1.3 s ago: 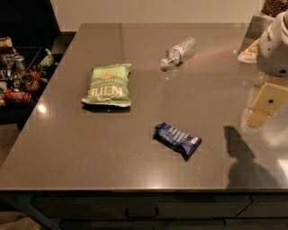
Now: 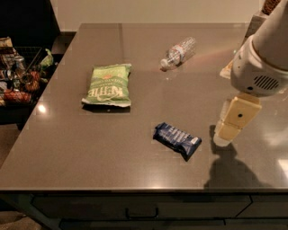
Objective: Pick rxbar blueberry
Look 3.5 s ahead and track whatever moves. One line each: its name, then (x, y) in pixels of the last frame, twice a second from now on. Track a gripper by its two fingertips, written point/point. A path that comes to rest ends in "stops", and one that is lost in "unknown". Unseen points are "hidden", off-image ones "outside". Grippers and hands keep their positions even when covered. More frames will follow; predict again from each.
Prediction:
blue RXBAR snack bar: (177, 140) (177, 140) (177, 140) (177, 140) (177, 140) (176, 142) (178, 135) (184, 112)
robot gripper: (220, 143)/(225, 111) (200, 155)/(204, 121) (186, 164)/(189, 130) (180, 169)/(183, 133) (175, 166)/(179, 136) (174, 157)/(177, 139) (177, 145)/(179, 132) (183, 122)/(185, 109)

